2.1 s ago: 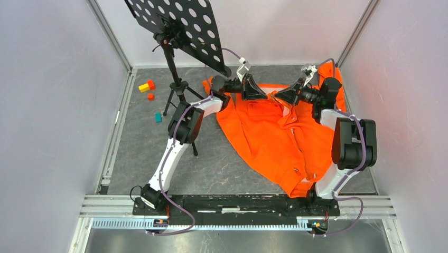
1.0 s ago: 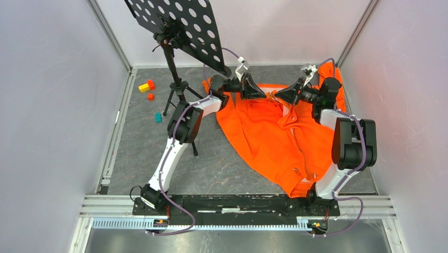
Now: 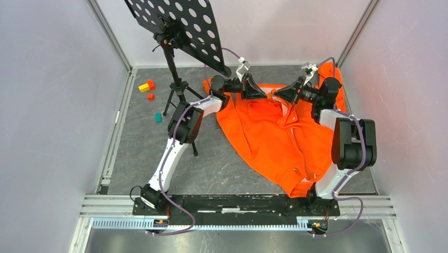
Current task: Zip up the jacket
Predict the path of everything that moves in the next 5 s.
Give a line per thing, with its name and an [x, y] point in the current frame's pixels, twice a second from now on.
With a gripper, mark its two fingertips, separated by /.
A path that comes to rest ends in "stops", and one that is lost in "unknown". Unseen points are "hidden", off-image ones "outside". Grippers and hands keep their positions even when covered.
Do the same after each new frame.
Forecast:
robot's left gripper: [267, 97]/[267, 97] [267, 96]/[267, 96] [267, 95]/[267, 95] [268, 96]/[268, 96] [269, 97]/[269, 97] [269, 98]/[269, 98] [270, 100]/[270, 100] [270, 101]/[270, 101] [269, 98]/[269, 98] [267, 96]/[268, 100] [265, 107]/[269, 107]
robot's right gripper: [275, 93]/[275, 93] [275, 93]/[275, 93] [275, 93]/[275, 93] [274, 92]/[274, 92] [274, 92]/[274, 92] [274, 93]/[274, 93] [272, 92]/[272, 92] [271, 92]/[271, 92] [270, 90]/[270, 90] [268, 87]/[268, 87] [269, 84]/[269, 84]

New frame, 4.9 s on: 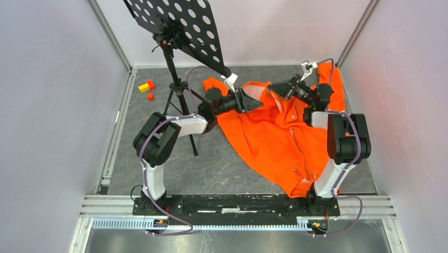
robot's left gripper: [259, 104]/[263, 104] [257, 111]/[264, 110] [256, 108]/[262, 107] [267, 104]/[271, 103] [268, 98]/[273, 96] [268, 93]/[272, 91] [269, 90]/[272, 89] [270, 90]/[272, 90] [271, 90]/[271, 90] [270, 92]/[270, 92] [273, 95]/[273, 95]

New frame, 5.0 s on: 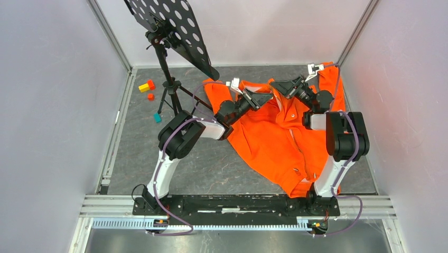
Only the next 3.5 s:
orange jacket: [283, 129] [284, 125] [286, 118] [286, 119] [285, 120] [284, 125] stops
robot's left gripper: [273, 95]/[273, 95] [276, 102]/[276, 102] [282, 128]/[282, 128] [282, 158]/[282, 158] [278, 173]/[278, 173] [262, 160]/[273, 160] [223, 156]/[235, 164] [177, 120]/[194, 135]
robot's right gripper: [271, 82]/[271, 82] [275, 68]/[275, 68] [298, 38]/[298, 38] [304, 42]/[304, 42] [306, 47]/[306, 47] [303, 65]/[321, 69] [300, 98]/[322, 96] [332, 95]/[366, 91]

